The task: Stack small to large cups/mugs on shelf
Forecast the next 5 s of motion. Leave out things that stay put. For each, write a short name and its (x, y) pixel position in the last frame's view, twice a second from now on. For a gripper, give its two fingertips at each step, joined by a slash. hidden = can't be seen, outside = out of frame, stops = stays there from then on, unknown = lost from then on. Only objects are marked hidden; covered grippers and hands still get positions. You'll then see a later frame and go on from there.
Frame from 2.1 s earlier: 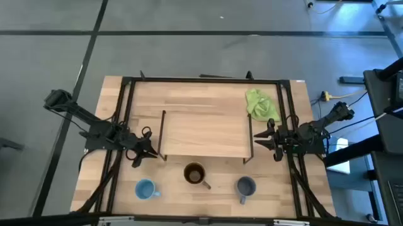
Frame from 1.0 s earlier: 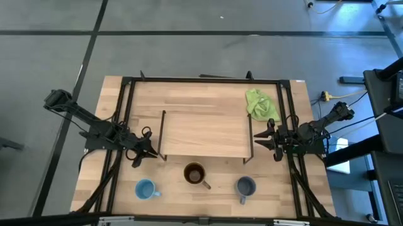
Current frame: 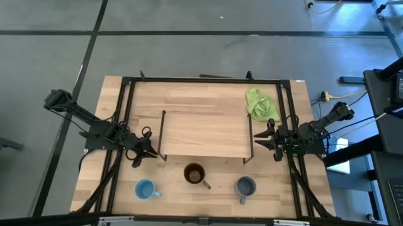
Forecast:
robot's left gripper: (158, 156)/(157, 158) (158, 156)/(157, 158) (160, 152)/(159, 154) (160, 152)/(159, 154) (160, 152)/(159, 154) (160, 152)/(159, 154) (160, 152)/(159, 154) (160, 152)/(159, 154) (162, 150)/(161, 152) (165, 148)/(165, 150) (164, 140)/(163, 142)
robot's right gripper: (255, 141)/(254, 136) (263, 133)/(262, 127) (278, 118)/(277, 112) (292, 108)/(290, 102) (281, 119)/(279, 114) (279, 121)/(277, 116) (279, 121)/(277, 116) (279, 113)/(277, 109) (279, 112)/(277, 108) (278, 112)/(276, 108) (281, 109)/(279, 105)

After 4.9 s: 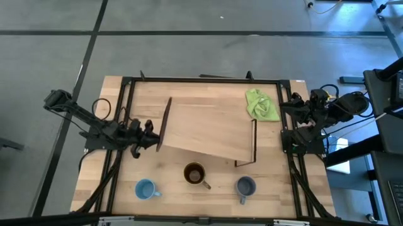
robot's left gripper: (163, 139)/(162, 141) (166, 146)/(165, 148) (156, 156)/(155, 158) (148, 126)/(147, 129) (150, 136)/(149, 139) (148, 144)/(147, 147) (152, 148)/(151, 151) (140, 152)/(140, 152) stops
robot's right gripper: (281, 109)/(279, 105) (286, 109)/(283, 105) (277, 108)/(276, 103) (237, 145)/(236, 139) (208, 159)/(209, 152) (211, 200)/(210, 196) (192, 204)/(188, 198) (205, 184)/(202, 178) (214, 203)/(212, 197) (191, 217)/(188, 211) (195, 223)/(193, 217)

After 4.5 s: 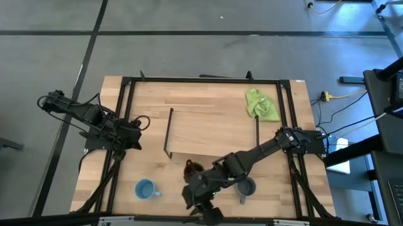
robot's right gripper: (191, 217)/(188, 211) (195, 223)/(193, 217) (190, 182)/(189, 176) (194, 185)/(193, 180) (198, 192)/(198, 186) (197, 191)/(197, 185) (197, 190)/(196, 184) (195, 188)/(195, 182) (193, 188)/(194, 183) (194, 187)/(194, 185) (195, 190)/(195, 188)

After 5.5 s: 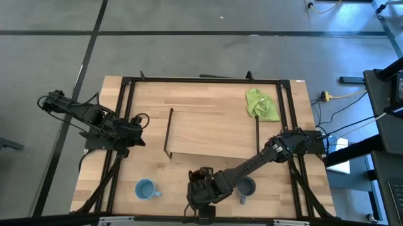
large brown mug: (200, 181) (201, 180) (210, 180) (222, 165) (222, 157) (220, 139) (222, 137) (227, 136) stops
robot's right gripper: (201, 194)/(201, 192) (201, 194)/(201, 192) (210, 198)/(210, 196) (224, 179)/(224, 177) (222, 171)/(222, 169) (216, 152)/(217, 150) (218, 150)/(219, 148) (221, 147)/(222, 145) stops

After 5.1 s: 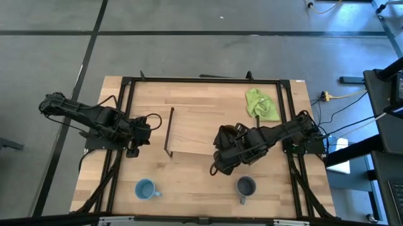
robot's left gripper: (149, 144)/(149, 144) (149, 144)/(149, 144) (150, 144)/(149, 145) (157, 147)/(156, 147) (172, 140)/(172, 140) (198, 141)/(198, 142) (210, 144)/(210, 144) (215, 140)/(215, 141) (217, 136)/(217, 136) (215, 143)/(214, 144) (218, 147)/(217, 147)
robot's right gripper: (223, 149)/(225, 145) (222, 150)/(225, 145) (220, 145)/(222, 141) (220, 130)/(221, 130) (226, 121)/(227, 120) (239, 110)/(239, 110) (244, 110)/(244, 110) (243, 111)/(243, 110) (232, 125)/(232, 125) (229, 141)/(230, 141) (230, 144)/(230, 144)

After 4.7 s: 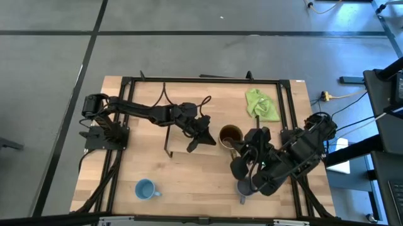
robot's left gripper: (215, 145)/(215, 145) (218, 146)/(218, 147) (221, 144)/(220, 145) (221, 143)/(221, 143) (219, 149)/(218, 149) (217, 156)/(216, 156) (213, 152)/(212, 153) (184, 148)/(184, 148) (150, 160)/(150, 161) (138, 171)/(138, 174) (139, 180)/(139, 183)
robot's right gripper: (230, 143)/(231, 143) (230, 144)/(230, 144) (230, 144)/(230, 144) (230, 144)/(230, 144) (227, 151)/(227, 151) (228, 154)/(228, 154) (231, 159)/(231, 159) (228, 154)/(229, 153) (225, 155)/(229, 149) (224, 154)/(230, 146) (223, 151)/(230, 142)

